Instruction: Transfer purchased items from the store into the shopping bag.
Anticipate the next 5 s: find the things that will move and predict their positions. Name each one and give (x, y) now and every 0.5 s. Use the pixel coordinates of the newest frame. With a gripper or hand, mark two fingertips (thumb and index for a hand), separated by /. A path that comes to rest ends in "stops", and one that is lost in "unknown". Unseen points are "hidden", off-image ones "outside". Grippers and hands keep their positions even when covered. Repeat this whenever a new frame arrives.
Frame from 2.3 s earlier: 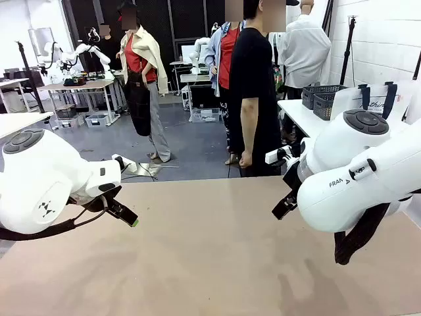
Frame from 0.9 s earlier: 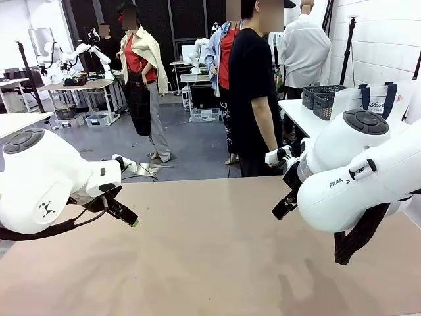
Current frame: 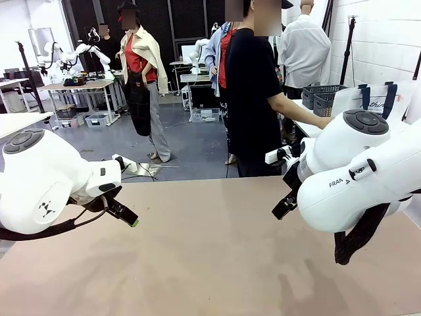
translucent white shopping bag: (372, 109) (356, 103) (325, 94) (295, 107) (248, 136) (220, 166) (209, 195) (206, 200) stops
hand on the left: (338, 121)/(343, 126) (326, 113)/(329, 120) (297, 112)/(298, 120) (263, 119)/(264, 127) (233, 137)/(235, 148) outside outside outside (218, 152)/(210, 158) (217, 161)/(211, 167) (222, 172)/(216, 178)
hand on the right: outside outside (302, 116)/(307, 121) outside (254, 156)/(257, 167) (243, 172)/(247, 189) (233, 188)/(241, 211) (230, 190)/(242, 215) (256, 159)/(264, 169) (272, 158)/(278, 165) outside

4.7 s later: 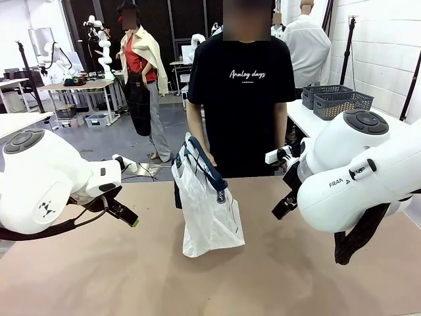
hand on the left: (216, 165)/(211, 171) (226, 177)/(219, 182) outside (254, 178)/(249, 184) (281, 161)/(274, 167) (299, 133)/(292, 140) (322, 117)/(315, 125) (338, 109)/(337, 119) (344, 106)/(343, 117) (344, 106)/(342, 118) (341, 98)/(340, 109)
hand on the right: (276, 162)/(282, 169) outside outside outside outside outside outside outside outside (312, 101)/(316, 109) (317, 84)/(314, 105)
robot's left gripper: (135, 224)/(115, 212) (135, 224)/(115, 212) (144, 216)/(123, 206) (145, 180)/(122, 175) (153, 154)/(130, 150) (152, 165)/(126, 164) (158, 153)/(128, 160) (163, 153)/(133, 161) (179, 151)/(151, 163) (184, 154)/(156, 167) (182, 160)/(154, 173)
robot's right gripper: (299, 200)/(277, 216) (299, 200)/(277, 216) (278, 198)/(256, 212) (275, 169)/(253, 180) (261, 135)/(238, 144) (258, 138)/(234, 146) (230, 139)/(201, 144) (225, 139)/(196, 144) (214, 144)/(183, 144) (213, 151)/(183, 151) (216, 153)/(186, 153)

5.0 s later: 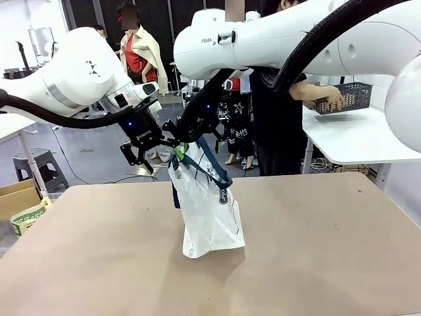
translucent white shopping bag: (207, 199) (208, 200) (209, 200) (209, 200) (208, 200) (207, 200) (203, 200) (199, 193) (193, 189) stops
dark gray plastic basket: (340, 98) (340, 101) (341, 110) (338, 127) (336, 142) (340, 152) (332, 177) (331, 192) (330, 199) stops
brown spiral notebook: (339, 101) (338, 104) (338, 114) (332, 131) (329, 147) (331, 157) (320, 178) (317, 192) (316, 198) stops
yellow and black tool: hidden hidden hidden hidden (344, 153) (343, 163) (337, 193) (336, 211) (336, 219) stops
hand on the left: (341, 98)/(340, 109) (340, 101)/(338, 112) (332, 112)/(330, 122) (313, 125)/(311, 135) (302, 133)/(300, 146) (302, 137)/(300, 153) (291, 153)/(288, 171) (287, 165)/(284, 184) (284, 171)/(282, 191) stops
hand on the right: (317, 84)/(314, 105) (315, 88)/(313, 105) (312, 95)/(316, 101) (308, 105)/(309, 113) (313, 115)/(315, 125) (325, 122)/(321, 134) (313, 140)/(311, 152) (309, 151)/(307, 163) (306, 157)/(303, 169) (290, 136)/(295, 148) (318, 186)/(338, 196)
robot's left gripper: (182, 160)/(154, 173) (175, 156)/(148, 170) (176, 159)/(149, 173) (180, 153)/(153, 168) (189, 165)/(163, 178) (183, 171)/(165, 178) (176, 176)/(172, 178) (163, 176)/(162, 177) (149, 175)/(149, 175) stops
robot's right gripper: (216, 153)/(186, 153) (218, 152)/(188, 153) (219, 154)/(189, 154) (219, 154)/(189, 154) (219, 153)/(189, 154) (213, 159)/(195, 161) (208, 166)/(206, 166) (226, 164)/(226, 164) (234, 163)/(234, 163) stops

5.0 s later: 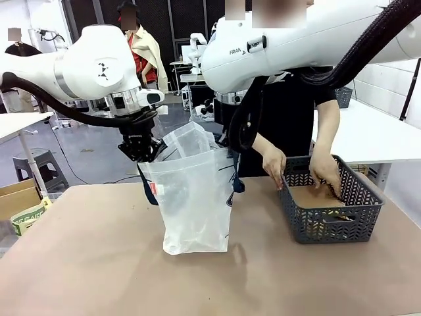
brown spiral notebook: (316, 198) (316, 184) (299, 115) (255, 127) (245, 126) (251, 130) (252, 136) (245, 132) (254, 123) (258, 120) (218, 90)
yellow and black tool: (336, 219) (336, 219) (336, 219) (336, 219) (330, 211) (334, 192) (311, 196) (318, 198) (312, 198) (335, 155) (320, 129)
yellow utility knife: hidden (318, 202) (318, 202) (318, 202) (315, 201) (309, 202) (297, 196) (295, 192) stops
red and black screwdriver: hidden (326, 205) (326, 205) (326, 205) (323, 203) (318, 201) hidden (301, 201) stops
hand on the left: (284, 170)/(281, 189) (287, 157)/(278, 174) (289, 121)/(291, 129) outside outside outside outside outside outside outside (201, 80)/(199, 90)
hand on the right: (318, 186)/(338, 196) (325, 165)/(337, 169) (306, 108)/(306, 119) (320, 188)/(328, 194) (327, 205)/(337, 219) (321, 189)/(347, 201) (301, 190)/(325, 204) (309, 196)/(334, 203) (303, 192)/(328, 205) (322, 147)/(341, 169) (309, 120)/(320, 136)
robot's left gripper: (150, 174)/(150, 174) (139, 176)/(139, 175) (147, 182)/(147, 182) (146, 180)/(145, 180) (146, 180)/(145, 180) (146, 180)/(145, 180) (146, 180)/(145, 180) (149, 175)/(149, 175) (148, 175)/(148, 175) (150, 173)/(150, 173) (150, 172)/(150, 172)

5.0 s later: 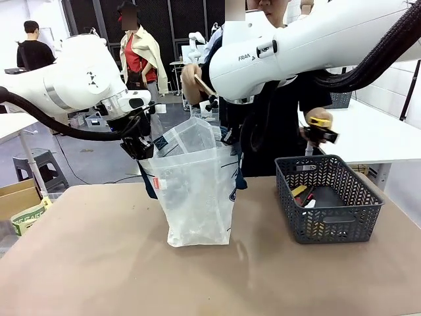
brown spiral notebook: (218, 90) (187, 87) (183, 130) (201, 203) (202, 206) stops
yellow and black tool: (320, 129) (285, 126) (282, 125) hidden hidden (184, 116) (192, 155) (200, 194) (207, 226) stops
yellow utility knife: (297, 192) (297, 192) (297, 192) (297, 192) (297, 192) (297, 192) (297, 192) (297, 192) (297, 193) (298, 197) (300, 202)
red and black screwdriver: (301, 201) (301, 201) (301, 201) (301, 201) (301, 201) (301, 201) (301, 201) (301, 201) (301, 201) (305, 202) (310, 204)
white marker with blue cap: (307, 207) (307, 207) (307, 207) (307, 207) (307, 207) (307, 207) (307, 207) (307, 207) (309, 208) (316, 209) (324, 209)
hand on the left: (201, 80)/(199, 90) (185, 65)/(175, 63) (178, 110)/(168, 111) (185, 133)/(171, 147) (181, 115)/(166, 119) (176, 96)/(162, 91) outside outside outside outside (307, 195)/(297, 200)
hand on the right: (309, 120)/(320, 136) (283, 115)/(288, 132) (277, 115)/(284, 132) outside outside (175, 103)/(195, 126) (220, 124)/(237, 141) (265, 145)/(279, 155) (302, 165)/(314, 171) (309, 184)/(323, 191) (316, 199)/(331, 207)

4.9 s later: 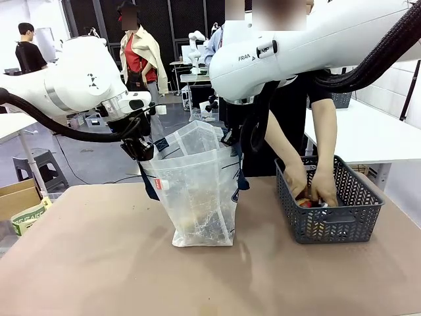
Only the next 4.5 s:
yellow utility knife: (299, 201) (303, 206) hidden hidden (307, 184) hidden hidden (212, 224) (213, 227) (215, 229)
red and black screwdriver: (308, 203) (318, 205) (320, 204) (328, 192) (340, 174) (300, 127) (246, 121) (193, 116) (192, 164) (191, 211)
white marker with blue cap: (322, 209) (328, 209) (328, 205) (336, 188) (347, 169) (306, 122) (253, 119) (201, 116) (203, 161) (204, 207)
hand on the left: (305, 193)/(295, 198) (312, 201)/(301, 207) (312, 207)/(304, 211) (315, 211)/(308, 215) (309, 178)/(303, 186) (212, 92)/(207, 98) (196, 100)/(192, 109) (180, 109)/(176, 120) outside outside
hand on the right: (314, 199)/(330, 207) (320, 201)/(334, 207) (319, 200)/(334, 204) (324, 186)/(341, 188) (336, 171)/(350, 172) (302, 121)/(307, 133) (248, 115)/(257, 126) (195, 109)/(206, 119) (188, 111)/(197, 122) (182, 112)/(187, 124)

